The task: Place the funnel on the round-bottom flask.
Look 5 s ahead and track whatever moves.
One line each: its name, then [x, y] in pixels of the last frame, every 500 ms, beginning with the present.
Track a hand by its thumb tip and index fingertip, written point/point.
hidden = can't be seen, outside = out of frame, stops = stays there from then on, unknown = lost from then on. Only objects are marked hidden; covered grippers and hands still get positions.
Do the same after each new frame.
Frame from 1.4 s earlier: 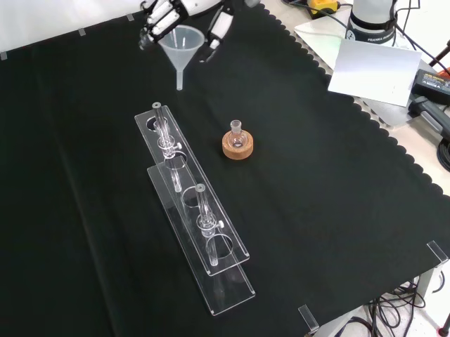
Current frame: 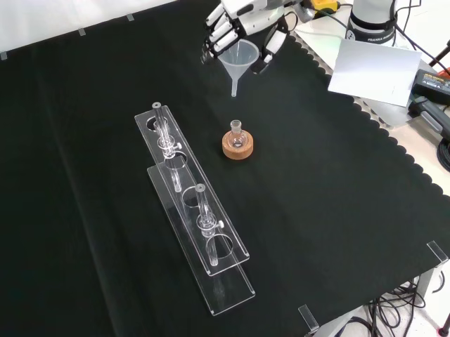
translucent plastic funnel: [238, 60] [237, 71] [237, 81] [236, 92] [236, 93] [236, 95] [236, 96] [236, 99] [237, 103] [237, 105] [236, 108]
white five-fingered robot hand: [255, 71]/[205, 61] [255, 80]/[206, 71] [254, 90]/[206, 81] [253, 100]/[207, 91] [253, 101]/[206, 93] [253, 102]/[206, 95] [254, 104]/[207, 97] [253, 107]/[207, 100] [255, 109]/[208, 104] [255, 112]/[208, 108] [254, 114]/[208, 110]

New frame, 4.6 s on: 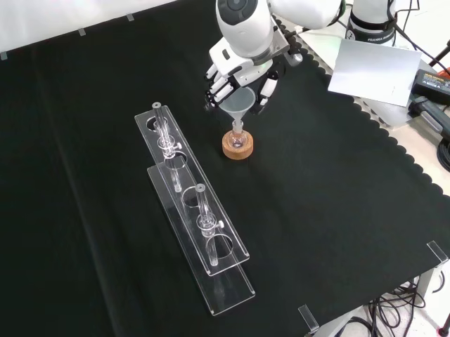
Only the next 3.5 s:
white five-fingered robot hand: [255, 112]/[208, 108] [254, 114]/[208, 111] [255, 117]/[208, 113] [254, 117]/[207, 114] [255, 120]/[209, 117] [257, 119]/[209, 116] [260, 119]/[208, 115] [267, 119]/[206, 111]

